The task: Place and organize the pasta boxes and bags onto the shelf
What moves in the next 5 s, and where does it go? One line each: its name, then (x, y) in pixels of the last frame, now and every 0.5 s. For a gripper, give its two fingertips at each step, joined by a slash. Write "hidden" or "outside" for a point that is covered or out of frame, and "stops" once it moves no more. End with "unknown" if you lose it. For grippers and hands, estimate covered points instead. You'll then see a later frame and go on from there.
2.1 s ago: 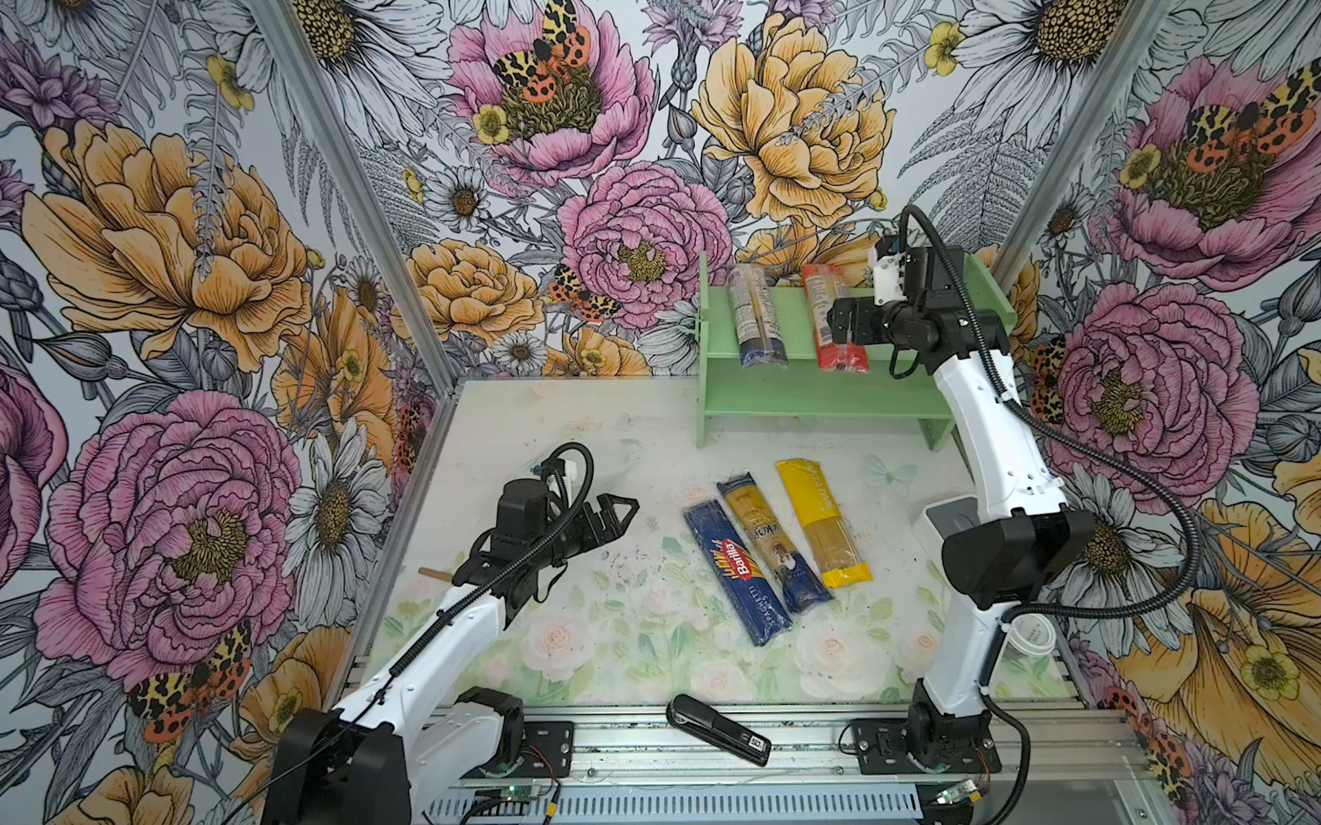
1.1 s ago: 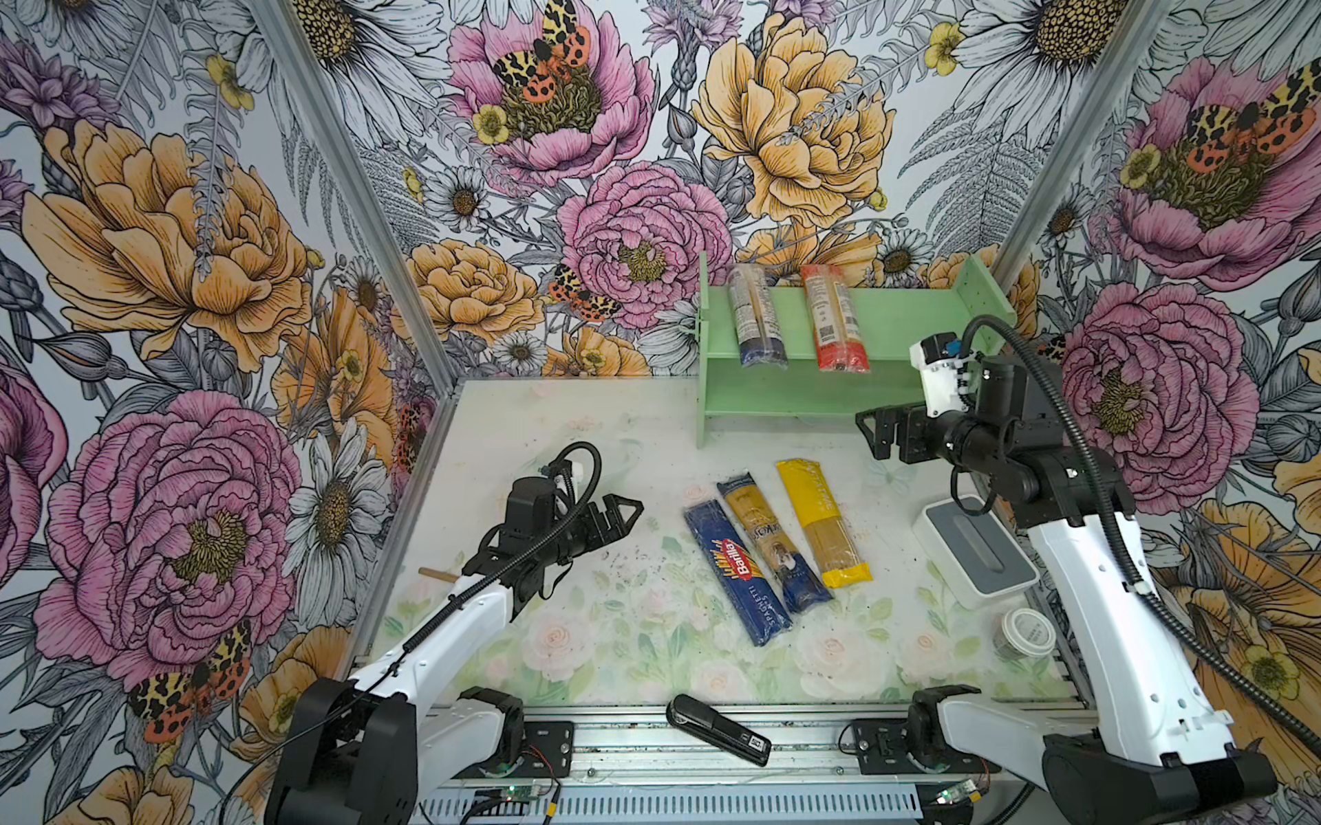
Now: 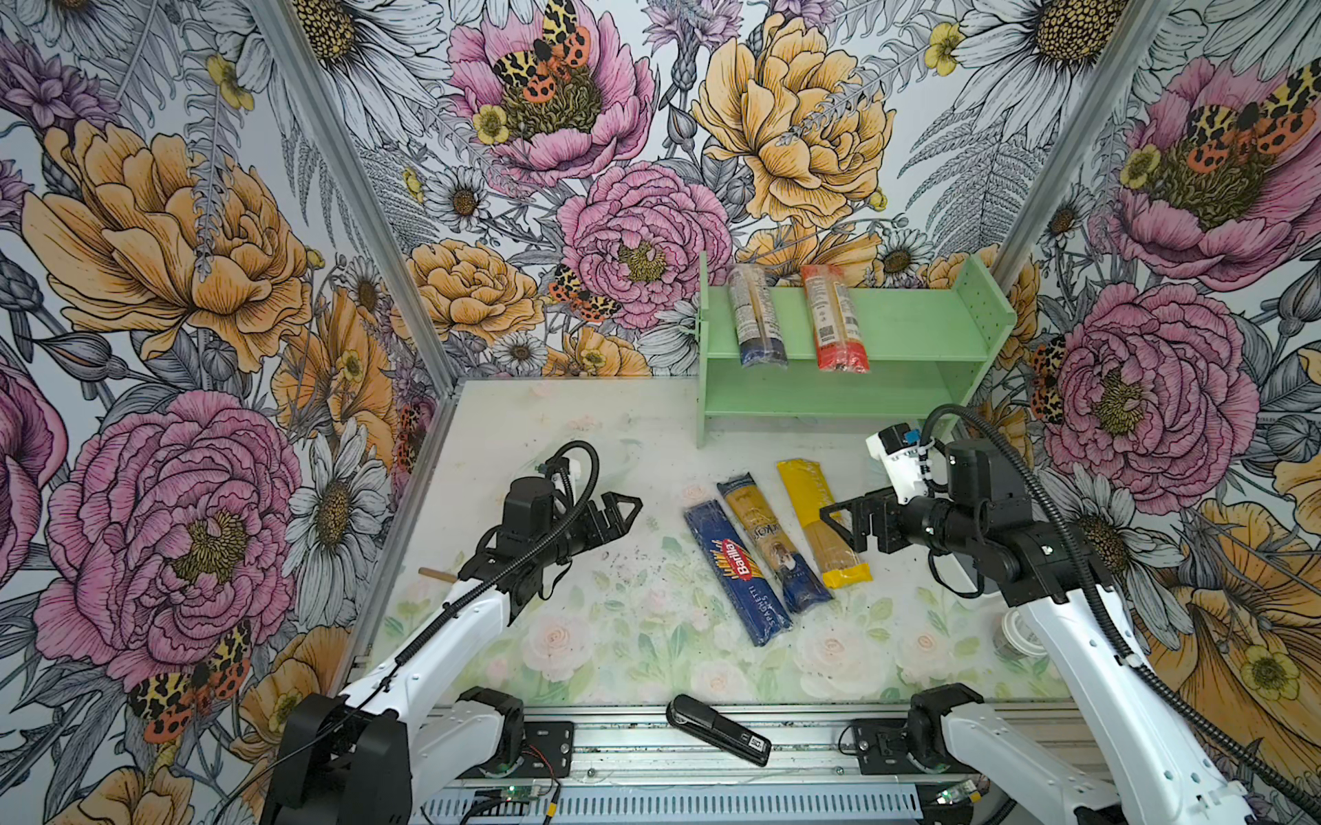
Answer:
robot's right gripper: (822, 513)/(865, 499) (797, 545)/(836, 527) (758, 584)/(799, 563) (746, 607)/(787, 583) (739, 615)/(781, 592) (738, 613)/(782, 592) (735, 614)/(780, 593) (735, 619)/(778, 597) (731, 618)/(772, 596) stops

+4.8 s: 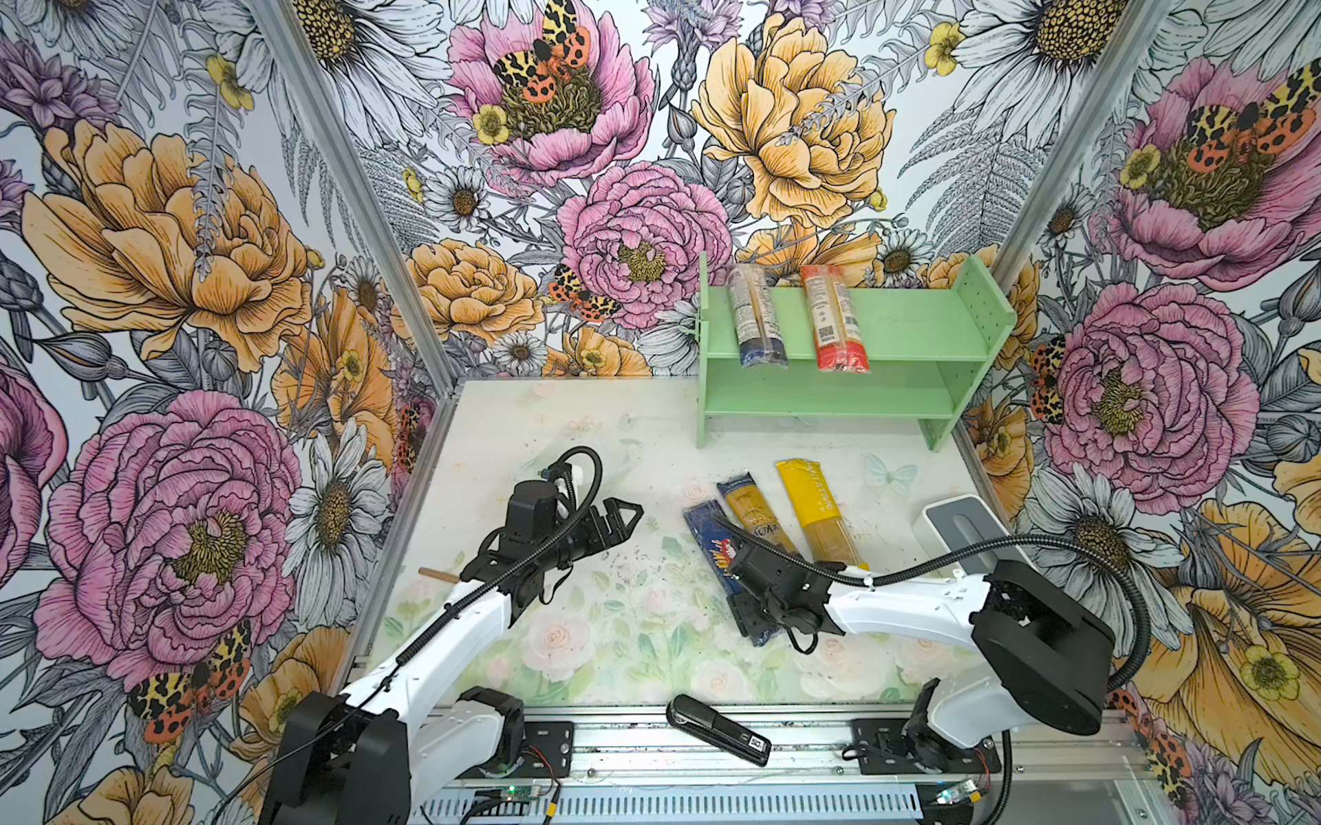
blue Barilla pasta bag: (735, 571) (722, 565) (700, 553) (683, 544) (684, 544) (693, 541) (720, 534) (733, 524) (757, 516) (796, 509) (845, 481)
robot's right gripper: (734, 613)/(767, 597) (728, 605)/(752, 593) (706, 590)/(728, 580) (691, 581)/(711, 572) (693, 578)/(711, 570) (703, 575)/(720, 566) (729, 565)/(746, 558) (742, 552)/(758, 544) (770, 550)/(787, 542) (807, 546)/(826, 537) (861, 527)/(883, 519)

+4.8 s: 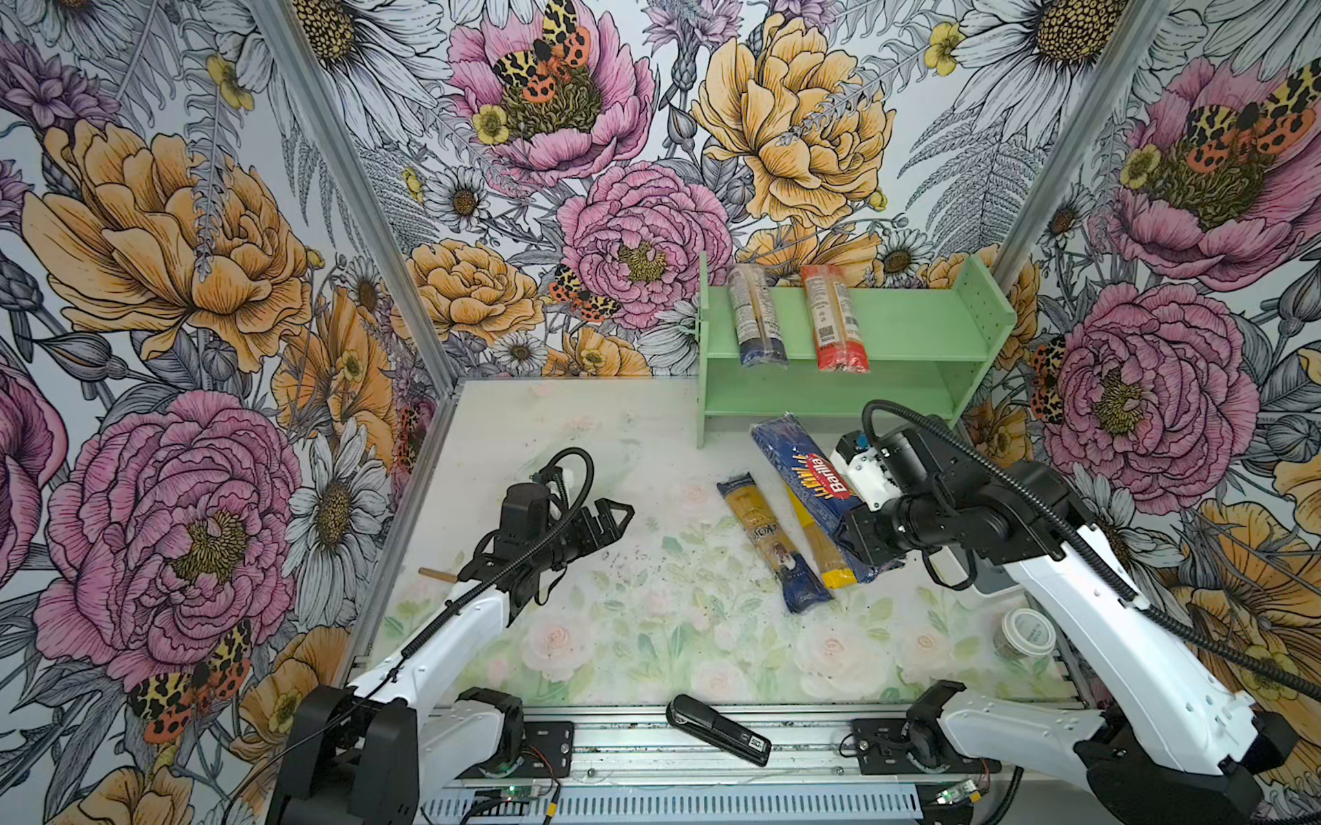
blue Barilla pasta bag: (824, 497) (876, 457) (921, 403) (957, 335) (984, 298) (971, 283) (957, 278) (942, 281) (928, 284) stops
robot's right gripper: (838, 536)/(859, 527) (894, 504)/(918, 499) (922, 451)/(948, 450) (948, 378)/(973, 378) (979, 338)/(1006, 337) (961, 327)/(986, 325) (958, 312)/(982, 310) (946, 315)/(969, 314) (925, 319)/(947, 318) stops

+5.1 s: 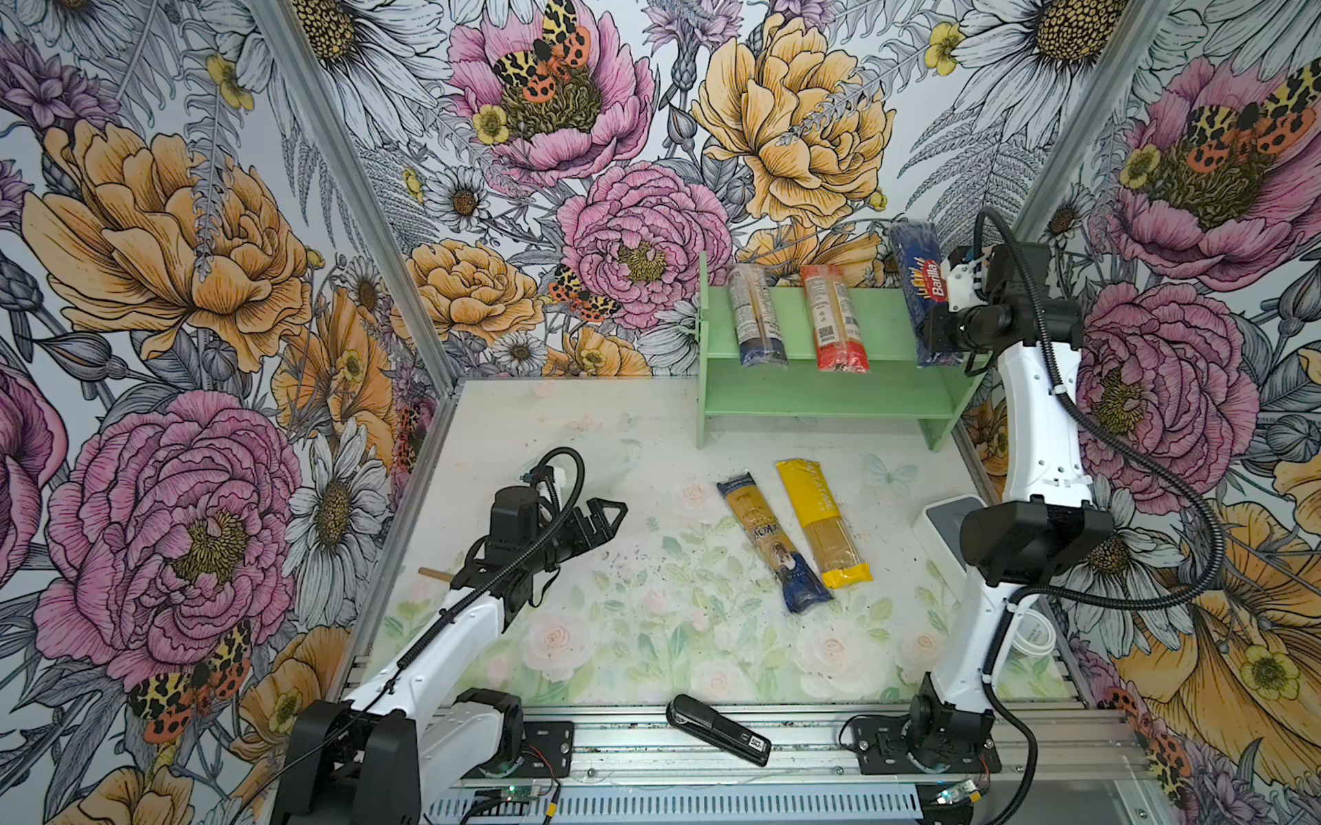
blue Barilla pasta bag: (927, 293) (918, 311) (918, 311) (918, 311) (918, 311) (916, 311) (914, 316) stops
robot's right gripper: (920, 329)/(941, 328) (912, 342)/(932, 341) (912, 343)/(932, 343) (911, 342)/(931, 342) (910, 342)/(930, 342) (909, 341)/(931, 341) (908, 342)/(932, 342) (896, 338)/(946, 337) (904, 327)/(959, 323) (911, 350)/(968, 343) (855, 467)/(902, 462)

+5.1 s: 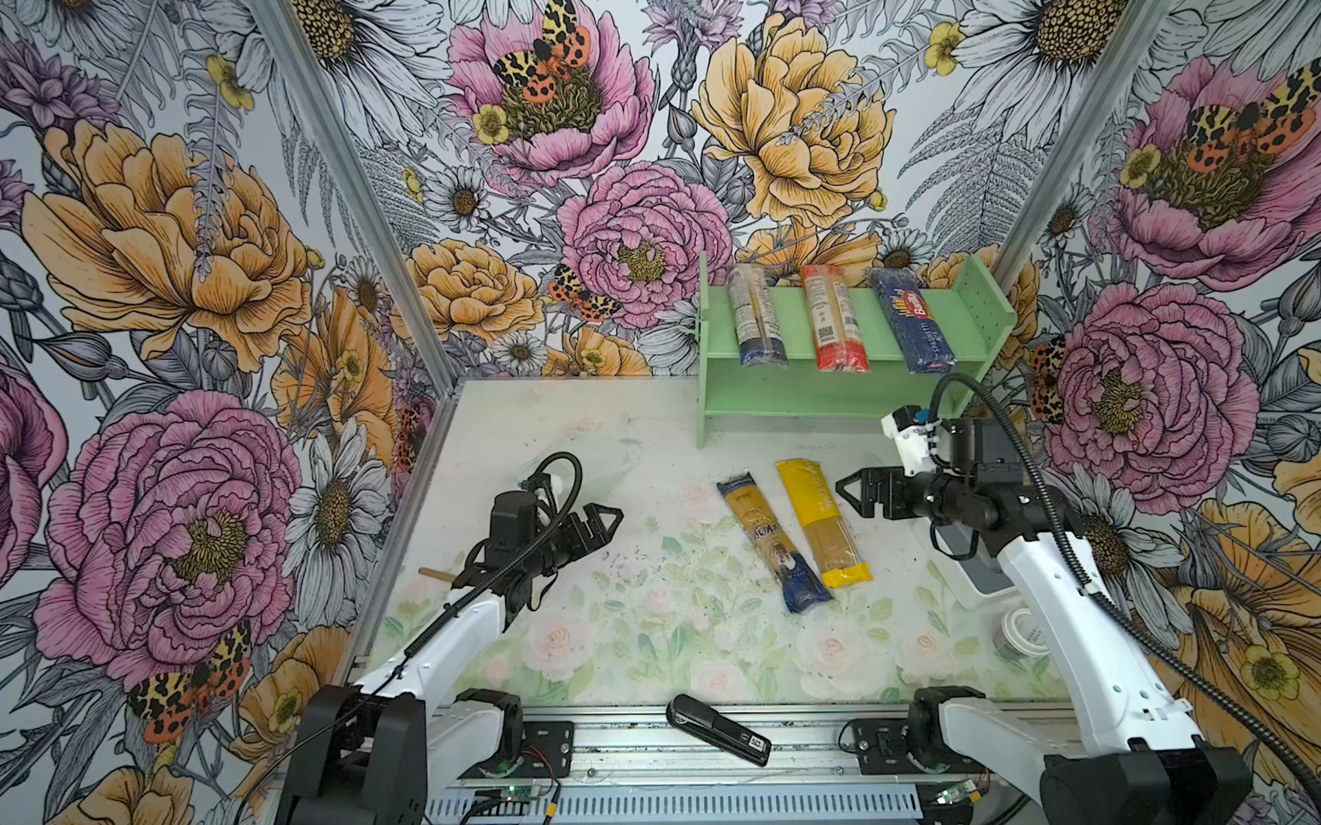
robot's right gripper: (838, 487)/(882, 483) (784, 568)/(825, 568) (770, 563)/(813, 565) (758, 574)/(802, 572) (737, 578)/(781, 571) (739, 573)/(783, 568) (740, 565)/(772, 562) (745, 563)/(766, 562) (746, 563)/(764, 562) (753, 567)/(769, 566) (763, 561)/(778, 561)

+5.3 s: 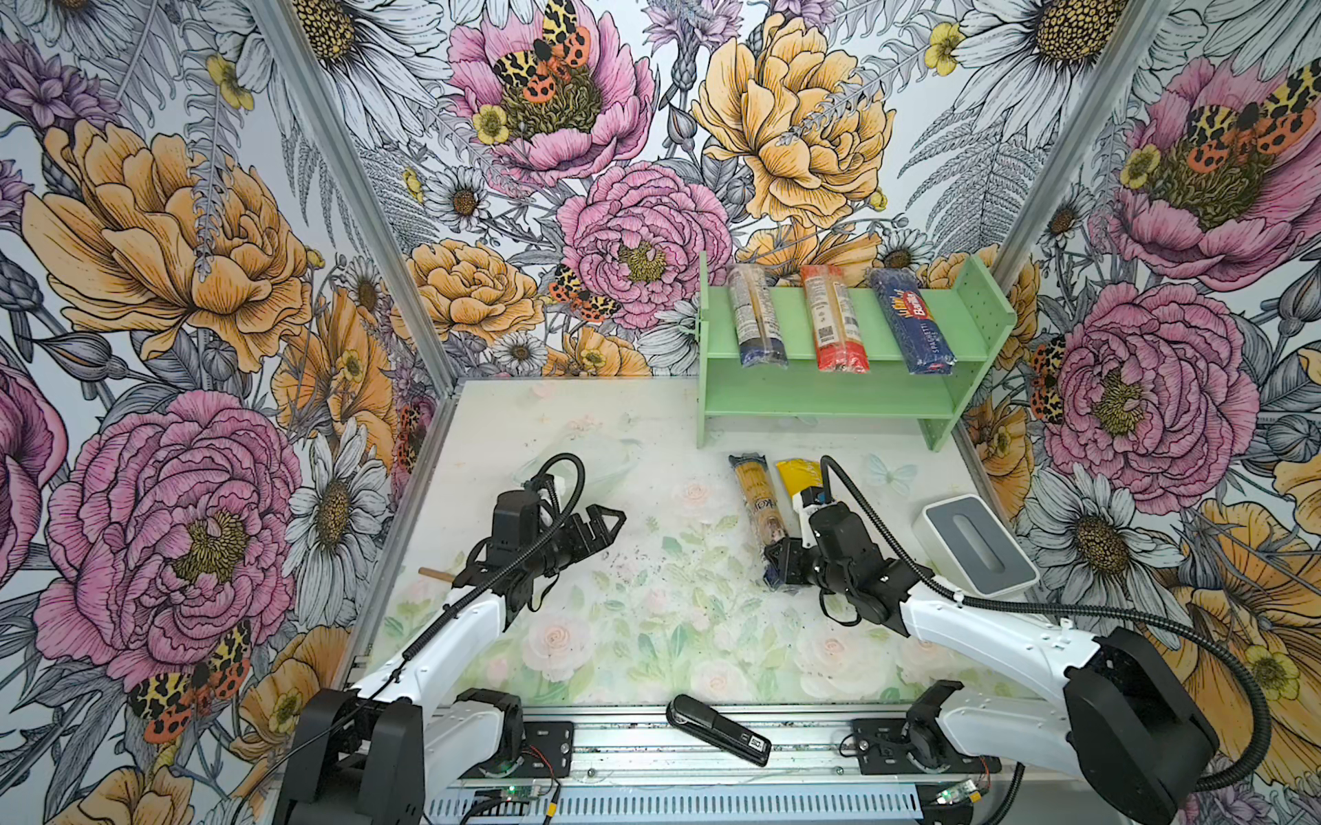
navy and gold spaghetti bag: (766, 520) (778, 497) (795, 466) (802, 439) (803, 426) (807, 411) (811, 399) (808, 397) (802, 396) (796, 394) (793, 390)
robot's right gripper: (767, 550)/(782, 551) (778, 528)/(793, 529) (795, 498)/(811, 499) (800, 469)/(815, 470) (799, 457)/(814, 458) (806, 439)/(822, 441) (806, 429)/(821, 431) (803, 423)/(817, 426) (796, 424)/(810, 427) (791, 422)/(805, 425) (783, 418)/(797, 421)

